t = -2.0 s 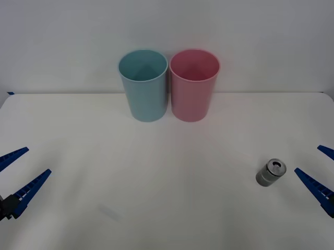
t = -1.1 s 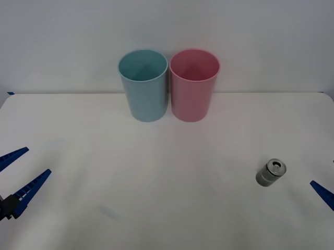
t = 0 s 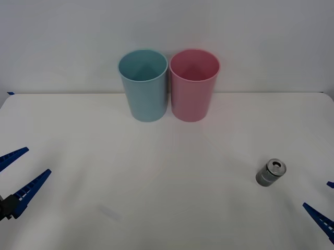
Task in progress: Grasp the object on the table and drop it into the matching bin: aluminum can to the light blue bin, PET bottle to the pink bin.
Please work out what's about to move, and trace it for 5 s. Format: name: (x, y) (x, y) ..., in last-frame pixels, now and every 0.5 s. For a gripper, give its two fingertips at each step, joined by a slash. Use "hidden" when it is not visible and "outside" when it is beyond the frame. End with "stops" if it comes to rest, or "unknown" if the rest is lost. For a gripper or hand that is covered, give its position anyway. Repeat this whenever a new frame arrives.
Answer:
aluminum soda can: (271, 172) (271, 172) (271, 172) (271, 172) (271, 172) (268, 173) (266, 173) (272, 169) (274, 155) (270, 131) (254, 103)
robot's right gripper: (308, 205)/(329, 186) (292, 198)/(312, 181) (272, 188)/(294, 172) (256, 180)/(279, 166) (249, 175)/(272, 163) (253, 171)/(265, 165) (258, 169)/(259, 168) (263, 165)/(264, 164) (263, 152)/(265, 150) (259, 127)/(260, 125) (242, 101)/(243, 99)

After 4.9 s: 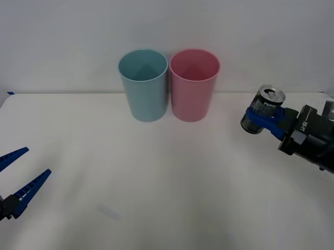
aluminum soda can: (262, 110) (232, 84) (199, 60) (170, 40) (153, 34) (146, 32) (153, 76) hidden hidden hidden hidden
robot's right gripper: (249, 106)/(250, 105) (219, 82)/(220, 81) (187, 54)/(189, 52) (159, 40)/(161, 38) (143, 32)/(144, 31) (138, 33)/(142, 31) (128, 35)/(153, 24) (130, 41)/(156, 29) (151, 67)/(174, 49) (181, 97)/(201, 74) (219, 126)/(237, 101)

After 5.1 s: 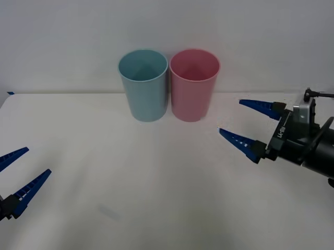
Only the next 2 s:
robot's right gripper: (223, 130)/(241, 104) (253, 151)/(271, 122) (279, 170)/(297, 140) (296, 178)/(318, 151) (308, 189)/(329, 161)

